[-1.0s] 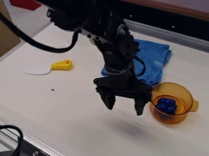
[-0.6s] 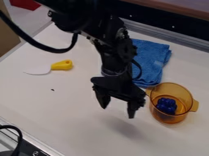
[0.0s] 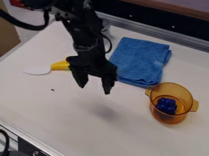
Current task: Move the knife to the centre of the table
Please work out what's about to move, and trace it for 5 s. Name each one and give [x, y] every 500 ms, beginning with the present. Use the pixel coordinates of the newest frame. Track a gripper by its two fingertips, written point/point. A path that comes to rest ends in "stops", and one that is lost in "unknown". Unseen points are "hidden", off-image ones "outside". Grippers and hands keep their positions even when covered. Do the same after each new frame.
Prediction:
toy knife with yellow handle: [49, 68] [49, 68] [49, 68] [49, 68] [49, 68] [49, 68] [49, 67] [50, 67] [56, 67] [87, 79] [101, 101]
black robot gripper: [82, 88]/[107, 94] [71, 79]/[91, 76] [59, 71]/[74, 58] [53, 68]/[58, 51] [62, 70]/[60, 54] [62, 73]/[57, 57] [59, 71]/[57, 59] [59, 69]/[59, 61] [62, 72]/[67, 64] [85, 86]/[96, 82] [93, 108]/[107, 109]

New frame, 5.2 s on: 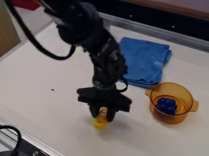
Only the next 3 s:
toy knife with yellow handle: [105, 111] [110, 121] [113, 121] [112, 119] stops
black robot gripper: [95, 117]/[110, 121] [96, 126]/[104, 136] [99, 125]/[107, 135] [98, 124]/[109, 133] [94, 119]/[110, 127] [90, 112]/[111, 121] [87, 108]/[112, 117]

